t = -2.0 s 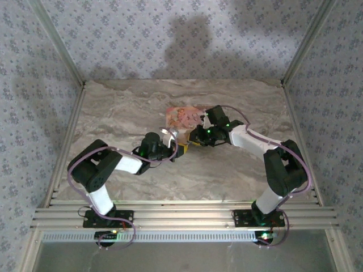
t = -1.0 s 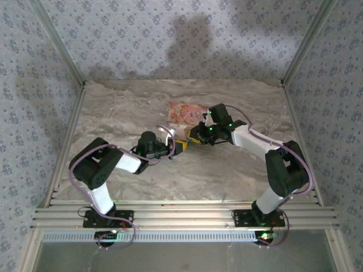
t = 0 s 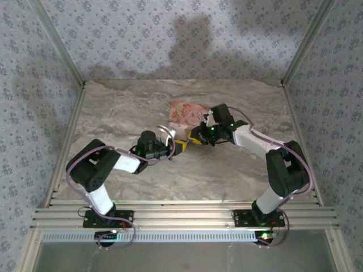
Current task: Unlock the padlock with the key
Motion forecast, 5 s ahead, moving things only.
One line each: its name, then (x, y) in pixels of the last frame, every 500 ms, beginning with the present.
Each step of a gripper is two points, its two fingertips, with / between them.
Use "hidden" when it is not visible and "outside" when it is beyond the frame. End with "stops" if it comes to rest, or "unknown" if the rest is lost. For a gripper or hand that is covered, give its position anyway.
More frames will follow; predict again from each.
pink illustrated box: (194, 122) (195, 122) (196, 122) (195, 123) (192, 125) (192, 125) (192, 125) (193, 126) (193, 128) (192, 128) (188, 129)
small padlock: (189, 139) (191, 139) (191, 139) (191, 142) (189, 148) (187, 149) (187, 148) (184, 151) (184, 152) (185, 152) (187, 152)
small key: (188, 141) (188, 141) (190, 142) (190, 144) (188, 150) (187, 151) (185, 150) (183, 152) (183, 154) hidden hidden
robot's left gripper: (186, 144)/(186, 144) (186, 144)/(186, 144) (189, 143)/(189, 143) (189, 146)/(189, 146) (186, 152)/(186, 152) (185, 152)/(185, 152) (183, 153)/(183, 153) (184, 154)/(184, 154) (184, 156)/(184, 156) stops
robot's right gripper: (189, 138)/(191, 139) (190, 138)/(192, 140) (191, 139)/(193, 140) (189, 141)/(191, 142) (187, 147)/(189, 148) (184, 148)/(190, 151) (187, 146)/(194, 149) (184, 150)/(193, 154) (184, 152)/(192, 156) (186, 151)/(190, 153) (189, 153)/(189, 153)

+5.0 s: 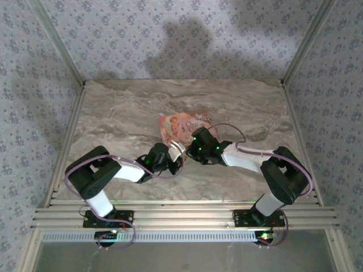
robot's left gripper: (186, 158)/(186, 158) (190, 157)/(190, 157) (187, 154)/(187, 154) (184, 154)/(184, 154) (184, 154)/(184, 154) (184, 154)/(184, 154) (183, 154)/(185, 155) (177, 152)/(180, 153) (178, 150)/(181, 150) (181, 148)/(184, 148) (181, 149)/(183, 149)
robot's right gripper: (189, 153)/(189, 153) (190, 152)/(194, 154) (192, 148)/(199, 154) (188, 146)/(196, 151) (186, 148)/(193, 153) (185, 148)/(189, 151) (185, 148)/(188, 150) stops

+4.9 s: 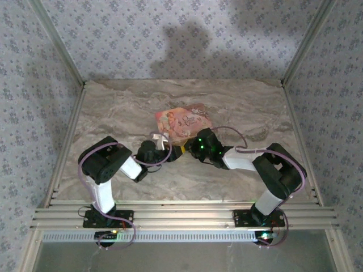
robot's left gripper: (181, 149)/(184, 148) (181, 150)/(184, 149) (176, 149)/(181, 149) (174, 153)/(178, 152) (179, 151)/(182, 150) (182, 150)/(182, 150) (185, 151)/(185, 151) (185, 154)/(185, 154) stops

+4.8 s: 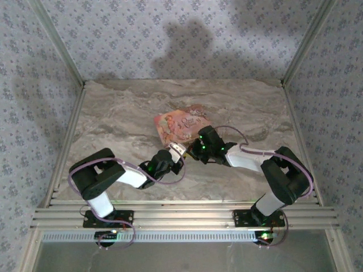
small padlock: (189, 149) (192, 147) (195, 146) (196, 145) (196, 143) (195, 141) (195, 141) (197, 141) stops
robot's left gripper: (184, 154)/(184, 154) (184, 153)/(184, 153) (180, 148)/(186, 153) (169, 145)/(176, 149) (166, 146)/(174, 150) (164, 147)/(172, 151) (163, 147)/(171, 152) (160, 148)/(168, 152) (159, 148)/(167, 152) (158, 147)/(167, 152) (160, 145)/(168, 150)
robot's right gripper: (187, 152)/(187, 152) (188, 150)/(188, 150) (194, 150)/(194, 150) (196, 150)/(196, 150) (197, 148)/(197, 148) (193, 144)/(193, 144) (192, 144)/(192, 144) (197, 145)/(197, 145) (198, 143)/(205, 146) (197, 145)/(202, 146) (195, 143)/(198, 144)

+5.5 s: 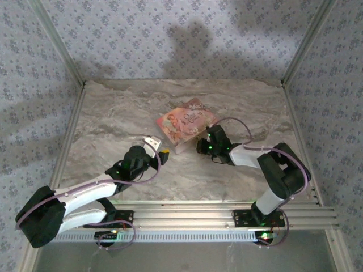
pink illustrated box: (187, 125) (190, 126) (192, 126) (193, 125) (194, 125) (196, 124) stops
small padlock: (199, 140) (204, 141) (206, 141) (207, 140) (208, 140) (211, 139) (213, 140) (214, 139) (215, 138) hidden hidden
robot's left gripper: (159, 145)/(167, 150) (159, 145)/(168, 150) (163, 144)/(172, 149) (181, 126)/(189, 130) (185, 129)/(192, 133) (186, 128)/(193, 132) (188, 128)/(194, 132) (189, 129)/(195, 132) (189, 128)/(195, 132) (187, 130)/(193, 133) (172, 130)/(181, 135)
robot's right gripper: (198, 145)/(199, 145) (204, 145)/(204, 146) (206, 146)/(206, 146) (207, 145)/(207, 145) (207, 141)/(207, 141) (210, 141)/(210, 141) (213, 142)/(213, 142) (214, 137)/(214, 137) (220, 139)/(220, 139) (220, 138)/(220, 138) (205, 147)/(205, 147)

